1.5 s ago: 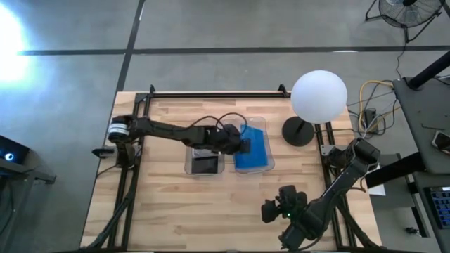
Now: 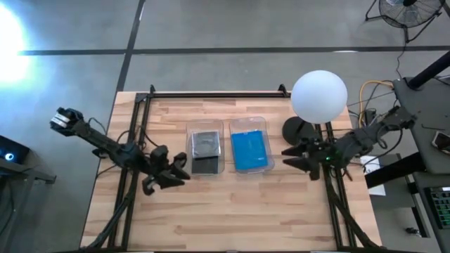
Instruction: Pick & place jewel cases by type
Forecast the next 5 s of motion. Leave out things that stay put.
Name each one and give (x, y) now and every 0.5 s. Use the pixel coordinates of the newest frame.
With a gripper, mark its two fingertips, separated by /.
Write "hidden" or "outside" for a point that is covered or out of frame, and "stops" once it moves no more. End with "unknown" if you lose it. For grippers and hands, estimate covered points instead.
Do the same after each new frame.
robot's left gripper: (189, 179)/(185, 183) (185, 154)/(181, 157) (183, 152)/(180, 155) (183, 156)/(181, 159) (178, 157)/(176, 160) (173, 153)/(171, 157) (173, 154)/(171, 157) (174, 162)/(172, 167) (178, 148)/(178, 153) stops
robot's right gripper: (281, 162)/(280, 154) (291, 159)/(285, 151) (299, 158)/(294, 149) (290, 155)/(288, 146) stops

